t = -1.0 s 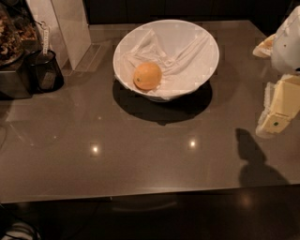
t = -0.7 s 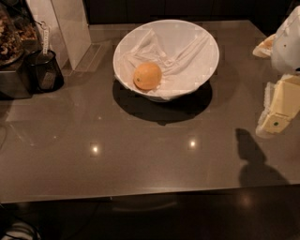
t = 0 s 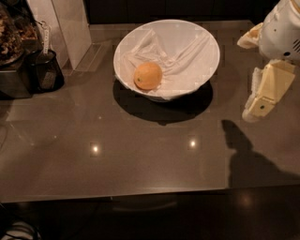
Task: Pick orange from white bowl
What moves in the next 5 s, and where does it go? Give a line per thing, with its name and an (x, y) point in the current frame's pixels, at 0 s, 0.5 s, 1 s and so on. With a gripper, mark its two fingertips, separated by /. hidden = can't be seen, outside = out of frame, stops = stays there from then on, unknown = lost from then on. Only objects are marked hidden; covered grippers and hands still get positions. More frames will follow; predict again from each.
robot gripper: (247, 118)/(239, 44) (216, 94)/(202, 27) (202, 86)/(189, 22) (197, 84)/(186, 22) (189, 80)/(179, 22) (181, 76)/(171, 22) (172, 76)/(164, 26) (164, 77)/(158, 32) (162, 76)/(157, 36) (160, 77)/(155, 38) (155, 81)/(150, 46)

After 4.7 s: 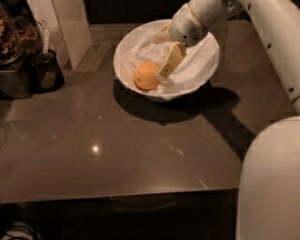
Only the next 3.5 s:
orange: (148, 76) (148, 76) (148, 76) (148, 76) (148, 76) (148, 76) (156, 70) (168, 61)
robot gripper: (158, 78)/(153, 40) (153, 83)/(148, 49) (151, 86)/(145, 55) (150, 88)/(144, 59) (147, 89)/(144, 62) (146, 88)/(145, 63) (153, 83)/(152, 58) (165, 74)/(163, 49)

